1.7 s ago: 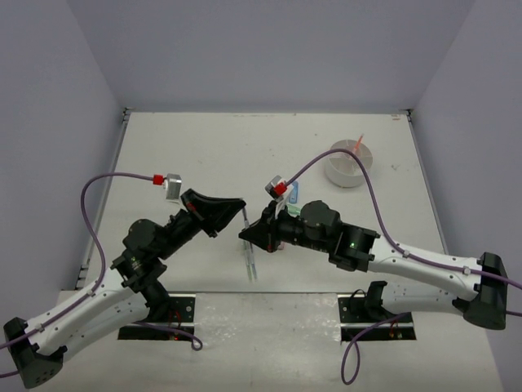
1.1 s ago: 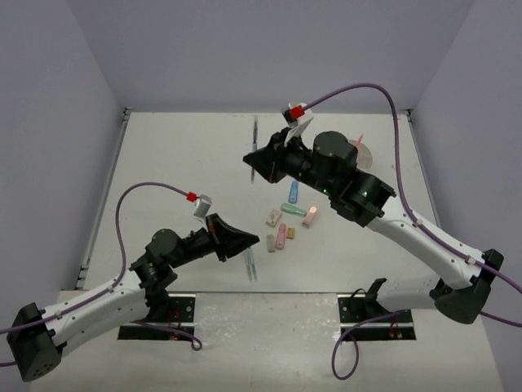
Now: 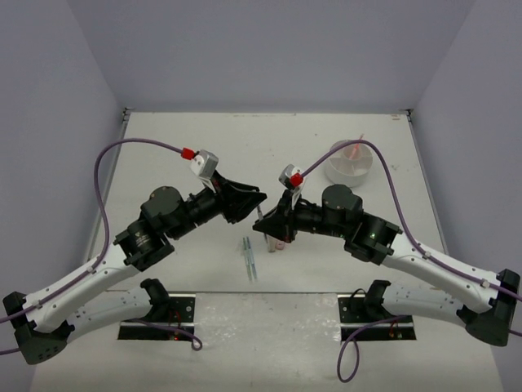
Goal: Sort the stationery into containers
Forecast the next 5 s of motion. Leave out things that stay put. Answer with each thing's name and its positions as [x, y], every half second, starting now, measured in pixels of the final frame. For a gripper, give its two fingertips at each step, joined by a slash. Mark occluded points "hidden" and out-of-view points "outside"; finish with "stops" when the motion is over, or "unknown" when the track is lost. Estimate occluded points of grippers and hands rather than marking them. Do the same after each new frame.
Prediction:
dark purple pen: [262, 220] [263, 211] [263, 201] [266, 192] [277, 181] hidden hidden hidden hidden [355, 145] [355, 145]
robot's left gripper: [258, 187]/[264, 193] [267, 191]/[268, 192] [269, 178]/[269, 179] [263, 176]/[266, 178] [200, 153]/[231, 151] [207, 203]/[237, 210] [203, 205]/[233, 214] [203, 206]/[233, 215] [182, 206]/[215, 206] [182, 208]/[214, 209] [188, 213]/[219, 217]
robot's right gripper: [254, 225]/[254, 224] [256, 221]/[257, 220] [258, 205]/[259, 204] [248, 205]/[249, 204] [290, 171]/[291, 171] [373, 127]/[374, 128] [363, 134]/[364, 135] [347, 138]/[366, 147] [305, 157]/[320, 159] [262, 246]/[269, 244] [251, 255]/[257, 253]

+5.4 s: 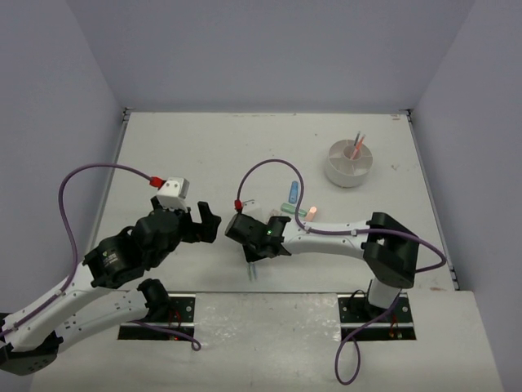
blue pen: [252, 258] [252, 258] [254, 258] [256, 257] [254, 254] [251, 253] [261, 251] [276, 248] stops
clear pen cap: hidden hidden hidden hidden [240, 244] [232, 244] [229, 243] hidden hidden hidden hidden
clear pen cap: [240, 249] [240, 249] [240, 249] [240, 249] [240, 249] [231, 251] stops
robot's left gripper: [189, 213]/[219, 218] [189, 213]/[219, 218] [190, 215]/[220, 219] [188, 214]/[218, 218] [184, 216]/[215, 218] [183, 215]/[214, 217] [192, 219]/[223, 220] [205, 233]/[225, 233] [215, 236]/[225, 236] [221, 237]/[227, 237] [222, 238]/[227, 239]
robot's right gripper: [250, 254]/[255, 253] [250, 257]/[253, 256] [252, 256]/[255, 256] [254, 255]/[257, 254] [253, 253]/[255, 252] [251, 251]/[252, 251] [268, 250]/[269, 249] [279, 240]/[280, 240] [279, 244]/[280, 244] stops

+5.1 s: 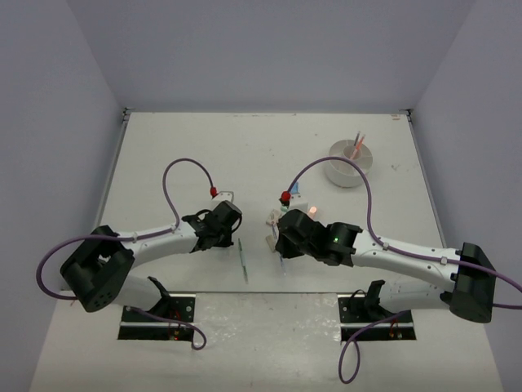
blue pen: [279, 250] [277, 251] [253, 257] [248, 251] [246, 249] [245, 250] [247, 250] [247, 247] [246, 241] [244, 235] [242, 229]
robot's left gripper: [223, 238]/[226, 238] [219, 236]/[220, 236] [227, 201]/[228, 201] [235, 205]/[236, 205] [236, 207]/[236, 207] [232, 203]/[233, 203] [232, 203]/[232, 203] [232, 203]/[233, 203] [234, 204]/[234, 204] [237, 206]/[237, 206] [236, 205]/[240, 206]
robot's right gripper: [278, 246]/[279, 246] [274, 247]/[275, 247] [251, 255]/[252, 255] [246, 250]/[246, 249] [245, 245]/[246, 245] [244, 248]/[245, 247] [246, 248]/[247, 247] [246, 245]/[247, 244] [246, 242]/[246, 242] [245, 235]/[246, 235] [239, 226]/[240, 225]

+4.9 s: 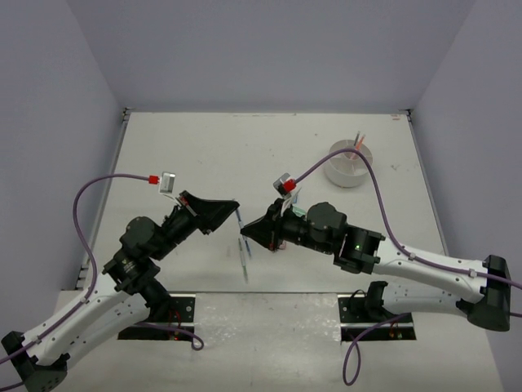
blue pen: [243, 230] [238, 227] [237, 229] [237, 229] [237, 227] [232, 219] [233, 202] hidden hidden hidden hidden
clear pen cap: [236, 206] [230, 203] [232, 206] [231, 206] [228, 204] [223, 196] [234, 180] hidden hidden hidden hidden
robot's left gripper: [236, 201]/[238, 202] [239, 207]/[240, 207] [242, 210]/[243, 211] [234, 198]/[238, 203] [239, 199]/[239, 200] [229, 185]/[229, 185] [236, 174]/[238, 176] [188, 160]/[217, 161] [196, 193]/[225, 200] [196, 202]/[225, 212] [196, 202]/[224, 212]
robot's right gripper: [242, 228]/[243, 228] [237, 226]/[238, 225] [224, 235]/[225, 234] [223, 237]/[224, 236] [223, 236]/[224, 234] [219, 218]/[220, 217] [213, 209]/[214, 208] [280, 175]/[281, 175] [368, 136]/[370, 136] [364, 133]/[365, 134] [351, 133]/[366, 139]

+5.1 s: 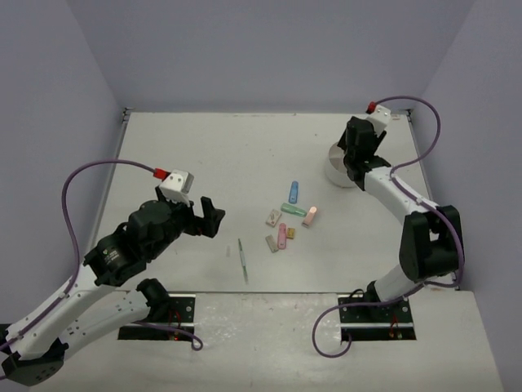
green pen: [243, 261] [243, 261] [243, 261] [243, 260] [244, 259] [270, 248] [287, 242] [288, 245] [288, 245] [276, 249] [248, 257]
clear pen cap: [228, 251] [228, 251] [228, 251] [228, 251] [228, 251] [228, 251] hidden hidden hidden hidden [246, 217]
robot's left gripper: [194, 202]/[223, 211] [166, 201]/[198, 198] [165, 201]/[196, 198] [166, 201]/[198, 199] [167, 201]/[199, 200] [199, 224]/[227, 224] [222, 246]/[230, 247] [226, 247]/[232, 247] [228, 247]/[229, 247] [241, 226]/[241, 226] [246, 214]/[246, 215]
robot's right gripper: [349, 136]/[365, 143] [263, 209]/[275, 208] [239, 249]/[246, 247] [239, 255]/[244, 253] [242, 252]/[243, 252] [270, 230]/[271, 230] [287, 235]/[288, 235] [287, 236]/[288, 236] [287, 236]/[288, 236] [274, 245]/[275, 245] [246, 251]/[246, 250]

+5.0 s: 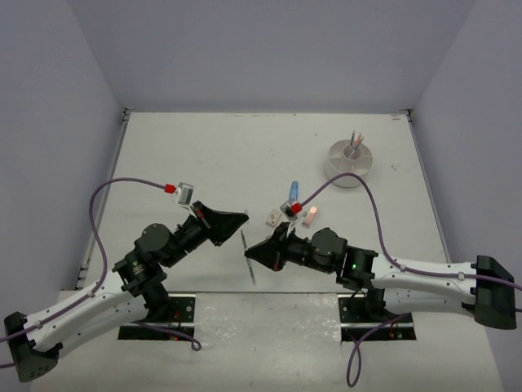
green pen: [248, 257] [249, 253] [250, 254] [252, 254] [254, 252] [255, 250] [256, 247] [249, 234] [249, 223] [247, 226] [246, 229]
clear pen cap: [246, 217] [246, 217] [246, 217] [247, 216] [247, 217] [250, 218] [250, 219] [247, 211] [244, 200] [243, 203] [244, 207]
robot's right gripper: [246, 251]/[246, 251] [248, 246]/[248, 245] [252, 245]/[252, 245] [250, 248]/[250, 248] [252, 247]/[252, 247] [253, 245]/[254, 245] [254, 240]/[254, 240] [249, 229]/[249, 228] [247, 219]/[248, 219] [240, 225]/[244, 221] [232, 233]/[232, 232]

